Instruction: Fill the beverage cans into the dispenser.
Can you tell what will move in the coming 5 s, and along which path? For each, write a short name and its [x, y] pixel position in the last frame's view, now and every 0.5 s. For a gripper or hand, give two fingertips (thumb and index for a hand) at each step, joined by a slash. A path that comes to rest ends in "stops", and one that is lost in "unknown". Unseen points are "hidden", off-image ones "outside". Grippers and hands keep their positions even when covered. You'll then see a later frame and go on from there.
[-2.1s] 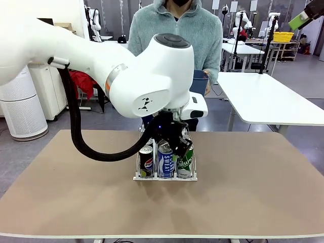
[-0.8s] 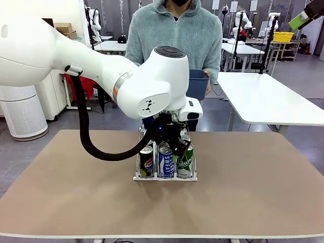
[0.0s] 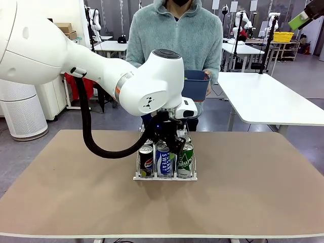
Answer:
robot's left gripper: [171, 158]/[159, 150] [170, 152]/[159, 145] [171, 155]/[159, 148] [173, 160]/[162, 153] [173, 160]/[161, 154] [171, 160]/[159, 154] [173, 158]/[157, 150] [175, 149]/[155, 138] [175, 149]/[155, 138] [171, 145]/[151, 135] [153, 112]/[132, 100]

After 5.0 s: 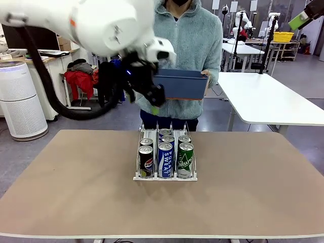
blue plastic bin: [176, 84] [176, 83] [172, 82] [172, 83] [175, 83] [177, 80] [179, 76] [181, 75] [181, 76] [179, 80] [180, 83]
black Pepsi can: hidden hidden hidden hidden hidden hidden hidden [116, 49] [105, 62] [105, 65] [106, 66]
hand on the left: outside [151, 68]/[142, 85] [164, 68]/[171, 64] [173, 72]/[180, 74] [168, 71]/[170, 72] [158, 66]/[152, 62] [149, 60]/[135, 51] [136, 60]/[116, 53] [122, 66]/[100, 71] [123, 68]/[102, 75] [124, 69]/[102, 76]
hand on the right: [201, 72]/[207, 88] [201, 71]/[207, 87] [198, 70]/[204, 86] [197, 70]/[204, 86] [200, 68]/[207, 85] [202, 67]/[208, 82] [205, 65]/[209, 80] [206, 63]/[209, 78] [206, 63]/[209, 79] [204, 66]/[207, 82] [205, 69]/[209, 84]
robot's left gripper: [153, 112]/[132, 100] [120, 54]/[104, 44] [113, 23]/[98, 15] [110, 17]/[94, 8] stops

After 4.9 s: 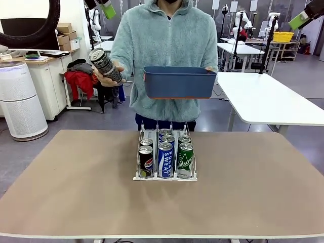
black Pepsi can: [106, 66] [106, 68] [107, 70] [108, 71] [108, 72] [107, 72] [107, 73] [107, 74] stops
hand on the left: [124, 69]/[102, 75] [124, 71]/[103, 78] [124, 73]/[104, 80] [125, 73]/[104, 80] [125, 73]/[104, 81] [124, 74]/[104, 82] [124, 74]/[103, 82] [124, 75]/[103, 83] stops
robot's left gripper: [111, 17]/[95, 9] [107, 29]/[90, 19] [108, 52]/[90, 40] [104, 54]/[86, 43] [105, 55]/[86, 45] [106, 59]/[89, 52] [109, 68]/[93, 60] [111, 73]/[96, 66] [111, 74]/[105, 71] [108, 73]/[108, 73] [112, 75]/[103, 71]

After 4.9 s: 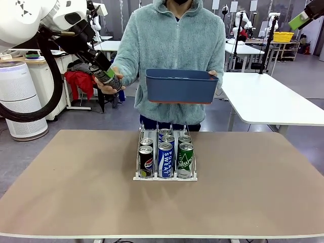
black Pepsi can: [106, 76] [106, 76] [106, 76] [106, 77] [106, 77] [106, 77] [108, 82] [120, 95] [131, 109] [135, 114] [140, 122]
hand on the left: [123, 77]/[103, 86] [123, 76]/[103, 86] [124, 76]/[103, 86] [122, 77]/[105, 92] [115, 93]/[103, 102] [107, 112]/[100, 113] [138, 79]/[132, 94] [153, 67]/[148, 87] stops
hand on the right: [209, 72]/[213, 88] [209, 72]/[213, 88] [210, 72]/[214, 88] [209, 72]/[212, 88] [206, 71]/[210, 87] [202, 71]/[208, 86] [205, 69]/[210, 85] [209, 68]/[212, 84] stops
robot's left gripper: [112, 75]/[102, 71] [112, 75]/[103, 70] [112, 75]/[103, 70] [112, 75]/[103, 71] [112, 75]/[103, 71] [112, 75]/[103, 71] [113, 76]/[103, 72] [126, 91]/[115, 89] [141, 111]/[130, 107] [140, 112]/[130, 108] [151, 120]/[141, 115]

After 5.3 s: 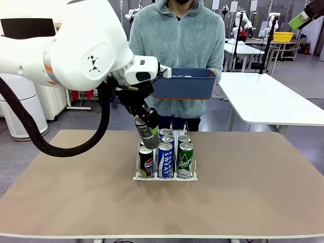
black Pepsi can: [147, 132] [144, 149] [142, 159] [140, 160] [139, 160] [140, 163] [142, 160] [144, 157] [144, 156] [146, 160] [146, 162]
black Pepsi can: [146, 161] [146, 161] [146, 161] [146, 161] [146, 161] [148, 158] [149, 156] [149, 153] stops
black Pepsi can: [147, 153] [147, 153] [147, 153] [147, 153] [147, 153] [147, 151] [148, 149] [148, 146] stops
robot's left gripper: [155, 132]/[145, 124] [156, 150]/[147, 140] [146, 161]/[137, 150] [146, 162]/[137, 151] [144, 161]/[135, 152] [146, 166]/[138, 157] [147, 161]/[139, 152] [152, 155]/[144, 147] [151, 155]/[143, 147] [152, 159]/[144, 152] [153, 161]/[145, 155]

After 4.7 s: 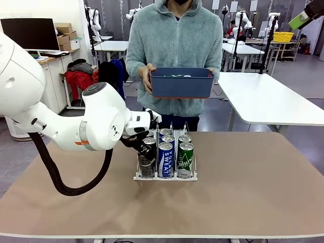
green Chilsung cider can: [177, 80] [177, 80] [177, 80] [177, 80] [179, 81] [179, 81] [178, 81] [177, 80] [177, 81] [179, 74] [193, 38]
hand on the right: [209, 69]/[212, 85] [210, 70]/[213, 85] [210, 70]/[213, 85] [210, 70]/[213, 85] [211, 70]/[214, 85] [211, 70]/[214, 85] [209, 70]/[220, 85] [207, 69]/[227, 85] [193, 71]/[206, 84] [182, 68]/[185, 76] [199, 39]/[192, 46]
robot's left gripper: [152, 161]/[145, 154] [152, 161]/[145, 154] [154, 160]/[142, 150] [152, 155]/[139, 143] [153, 157]/[140, 145] [153, 153]/[140, 141] [132, 126]/[123, 113] [114, 87]/[108, 75] [113, 63]/[105, 49] stops

